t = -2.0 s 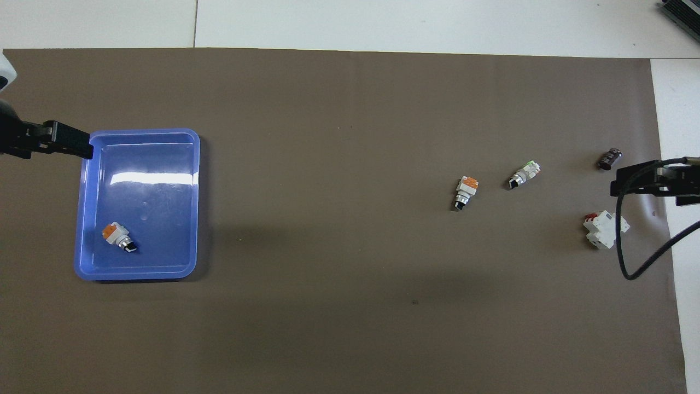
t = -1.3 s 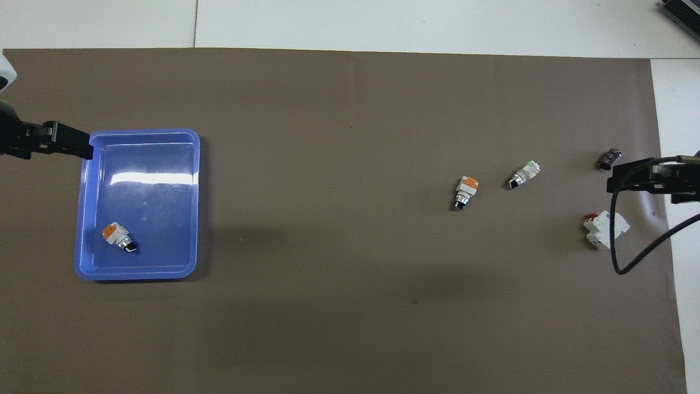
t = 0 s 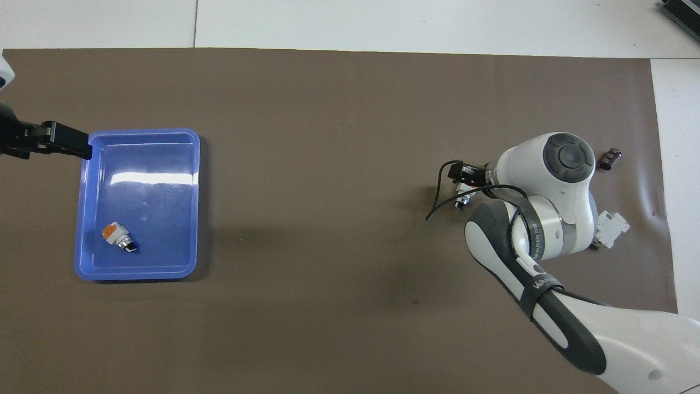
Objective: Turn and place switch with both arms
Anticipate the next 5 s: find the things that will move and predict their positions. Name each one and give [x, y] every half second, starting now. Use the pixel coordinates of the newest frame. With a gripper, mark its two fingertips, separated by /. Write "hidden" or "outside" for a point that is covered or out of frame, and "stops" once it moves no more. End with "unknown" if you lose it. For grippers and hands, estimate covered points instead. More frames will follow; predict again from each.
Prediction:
white and orange rotary switch: [466, 193] [466, 193] [465, 193] [456, 180] [408, 154] [318, 143] [254, 155] [225, 172] stops
robot's left gripper: [85, 152]/[26, 152] [85, 152]/[26, 152] [85, 152]/[26, 152] [85, 152]/[26, 152] [85, 152]/[26, 152] [84, 157]/[25, 157] [86, 164]/[25, 163] [132, 163]/[82, 177] [149, 132]/[116, 181] [156, 116]/[147, 174] [167, 122]/[171, 178]
robot's right gripper: [490, 193]/[455, 179] [479, 196]/[445, 180] [473, 193]/[449, 181] [463, 185]/[450, 175] [418, 163]/[411, 143] [304, 148]/[307, 122] [231, 178]/[235, 151] [217, 184]/[221, 157] stops

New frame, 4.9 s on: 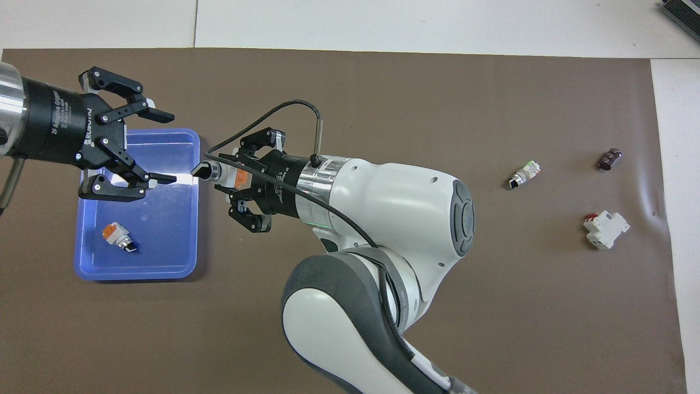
robot's left gripper: [168, 120]/[170, 177] [172, 140]/[179, 186] [193, 155]/[202, 195] [194, 168]/[202, 202] [194, 165]/[202, 198] [200, 163]/[209, 194] [200, 169]/[203, 177] [201, 171]/[202, 176] [202, 166]/[203, 173] [206, 161]/[204, 167] [209, 159]/[205, 164]

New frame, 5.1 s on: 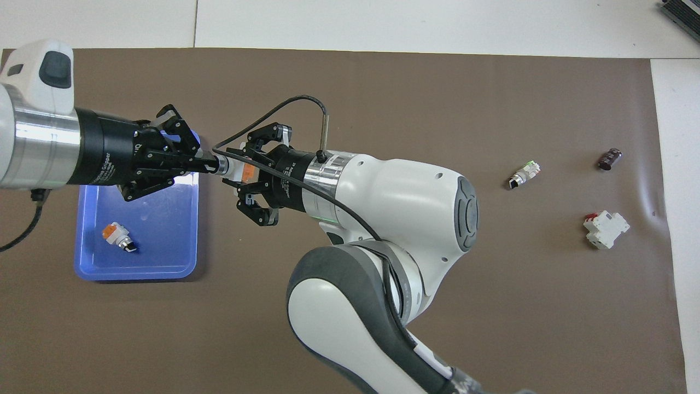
white and orange rotary switch: [233, 169] [235, 167] [234, 174] [232, 183] [232, 185] [239, 194] [220, 203] [177, 209] [146, 216] [147, 224] [150, 228]
robot's left gripper: [209, 159]/[206, 164] [213, 158]/[209, 161] [215, 165]/[210, 165] [212, 178]/[208, 177] [212, 179]/[208, 178] [224, 191]/[220, 190] [224, 196]/[219, 196] [170, 200]/[166, 200] [130, 213]/[125, 212] [132, 217]/[128, 217] [135, 224]/[131, 224]
robot's right gripper: [226, 179]/[230, 152] [227, 177]/[231, 151] [228, 182]/[231, 156] [225, 193]/[228, 167] [226, 194]/[229, 168] [226, 203]/[229, 161] [237, 212]/[233, 154] [323, 207]/[305, 153] [452, 182]/[414, 150] [536, 161]/[487, 144] [607, 170]/[550, 151]

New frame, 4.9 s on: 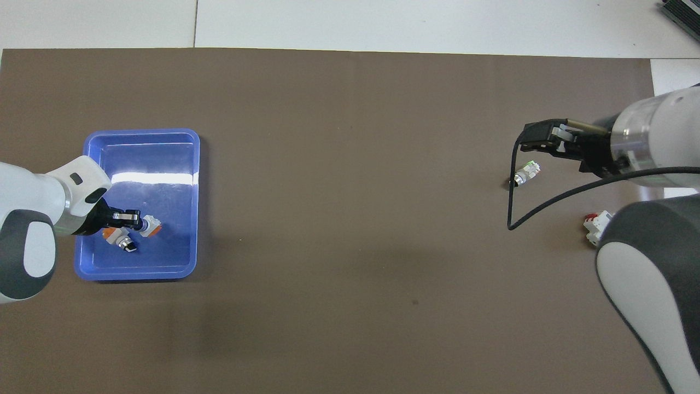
white and orange rotary switch: [148, 225] [155, 236] [163, 246] stops
robot's left gripper: [136, 222]/[132, 222] [136, 216]/[115, 216] [120, 187]/[77, 188] [104, 186]/[54, 186] [72, 189]/[11, 189] [68, 186]/[4, 193] [88, 177]/[25, 182] stops
robot's right gripper: [581, 164]/[527, 145] [670, 192]/[609, 178] [671, 196]/[610, 187] [681, 193]/[621, 190] [669, 192]/[610, 190] [678, 200]/[617, 199] stops

